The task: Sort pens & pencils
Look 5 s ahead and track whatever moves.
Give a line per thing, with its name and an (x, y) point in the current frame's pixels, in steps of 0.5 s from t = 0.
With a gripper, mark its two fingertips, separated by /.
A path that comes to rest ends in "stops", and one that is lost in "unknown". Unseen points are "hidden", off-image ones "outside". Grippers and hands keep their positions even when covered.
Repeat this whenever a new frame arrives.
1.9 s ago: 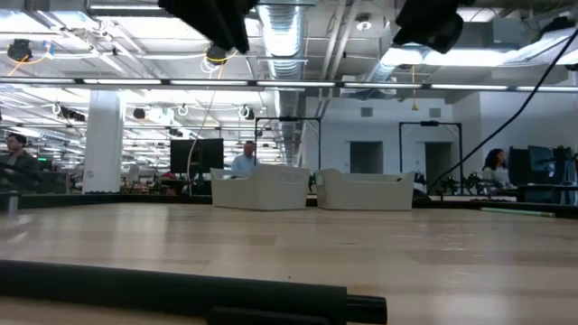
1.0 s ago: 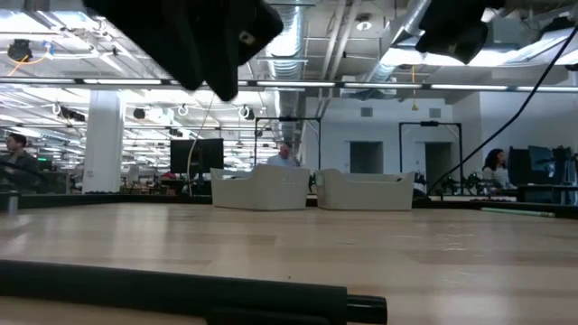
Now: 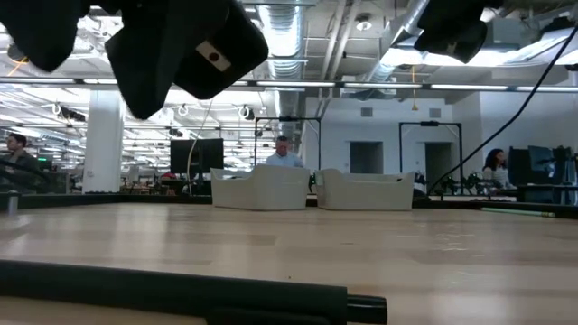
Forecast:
black pen: (172, 293) (172, 293) (172, 293) (172, 293) (172, 293) (172, 293) (172, 293) (172, 293) (172, 293) (188, 293) (215, 293)
robot's left gripper: (135, 88)/(51, 41) (175, 109)/(23, 24) (164, 154)/outside (114, 257)/outside (129, 276)/outside (135, 287)/outside (127, 283)/outside (146, 282)/outside (145, 286)/outside (148, 286)/outside (136, 296)/outside
robot's right gripper: (422, 31)/(419, 52) (424, 33)/(420, 53) (421, 37)/(418, 56) (421, 40)/(417, 58) (420, 39)/(417, 57) (407, 45)/(409, 63) (402, 36)/(405, 56) (399, 31)/(401, 52) (399, 31)/(402, 52) (404, 29)/(405, 50) (404, 29)/(405, 50)

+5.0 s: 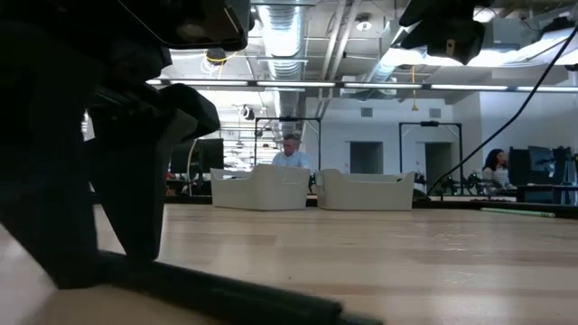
black pen: (215, 293) (235, 265) (235, 265) (235, 265) (258, 193) (281, 122) (302, 57) (310, 31) (298, 70) (276, 100) (265, 123)
robot's left gripper: (136, 296)/outside (130, 303)/(118, 310) (143, 298)/(135, 303) (146, 297)/(139, 301) (167, 267)/(160, 270) (225, 177)/(224, 179) (279, 59)/(281, 59) (306, 37)/(308, 35) (298, 74)/(299, 72) (275, 105)/(275, 103) (262, 134)/(263, 132)
robot's right gripper: (404, 29)/(405, 50) (404, 29)/(405, 50) (404, 29)/(405, 50) (404, 29)/(405, 50) (404, 29)/(405, 50) (406, 31)/(407, 52) (415, 41)/(416, 61) (410, 47)/(408, 64) (395, 83)/(396, 92) (378, 104)/(382, 108) (375, 104)/(378, 107)

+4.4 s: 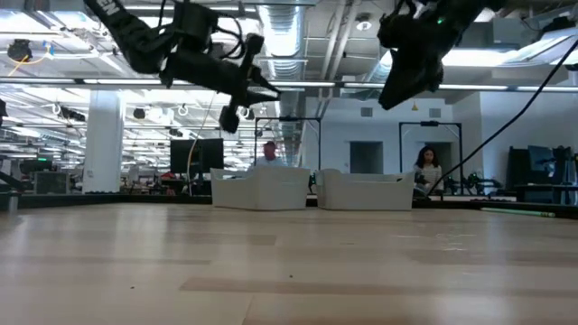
black pen: (278, 96) (267, 119) (256, 142) (251, 156) (259, 171) (257, 172) hidden hidden hidden hidden hidden
robot's left gripper: (280, 97)/(281, 95) (266, 125)/(268, 123) (250, 148)/(252, 146) (252, 155)/(254, 153) (266, 182)/(268, 180) (264, 181)/(266, 180) (268, 174)/(270, 173) (265, 175)/(272, 169) (290, 137)/(296, 128) (320, 89)/(323, 74) (259, 158)/(265, 144)

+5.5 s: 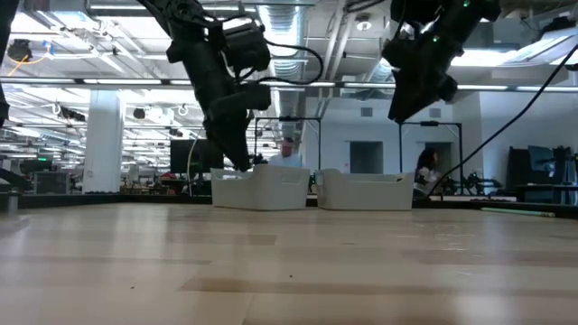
robot's left gripper: (245, 171)/(246, 170) (220, 192)/(217, 194) (231, 189)/(228, 191) (237, 186)/(234, 188) (244, 182)/(242, 185) (251, 178)/(250, 181) (251, 178)/(250, 181) (254, 177)/(253, 179) stops
robot's right gripper: (391, 118)/(398, 121) (428, 134)/(440, 135) (458, 143)/(471, 142) (471, 147)/(486, 147) (508, 178)/(527, 176) (518, 188)/(538, 185) (517, 187)/(537, 185) (520, 188)/(539, 184) (547, 212)/(567, 209) (547, 217)/(568, 214) (548, 217)/(569, 214)

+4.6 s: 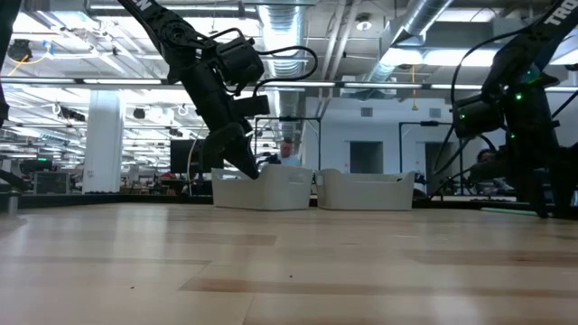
green pencil: (517, 212) (517, 212) (517, 212) (517, 212) (517, 212) (517, 212) (508, 212) (501, 211) (494, 211) (464, 210) (433, 209)
robot's left gripper: (256, 175)/(256, 178) (257, 175)/(257, 177) (257, 175)/(257, 177) (256, 176)/(255, 178) (247, 181)/(246, 183) (247, 181)/(246, 183) (247, 181)/(247, 183) (247, 181)/(246, 183) (247, 181)/(246, 183) (246, 181)/(245, 184) (243, 183)/(242, 185)
robot's right gripper: (548, 217)/(569, 214) (547, 217)/(567, 214) (550, 219)/(570, 216) (549, 220)/(569, 217) (552, 220)/(574, 217) (553, 220)/(574, 218) (550, 219)/(569, 217) (519, 215)/(536, 212) (515, 214)/(531, 212) (461, 207)/(476, 208) (458, 205)/(472, 207)

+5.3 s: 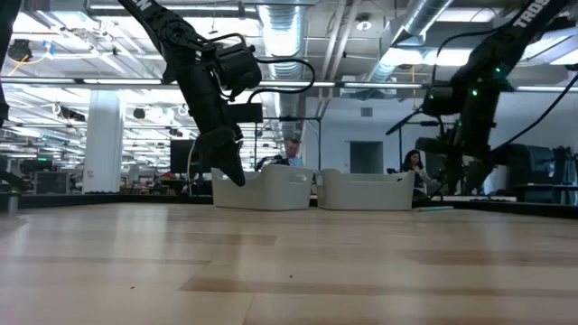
robot's right gripper: (451, 191)/(465, 194) (401, 113)/(412, 118) (375, 65)/(383, 69) (364, 62)/(371, 66) (394, 91)/(404, 95) (404, 98)/(413, 102) (396, 103)/(412, 109) (390, 107)/(422, 118) (418, 117)/(450, 125) (418, 157)/(452, 160) (422, 179)/(456, 179)

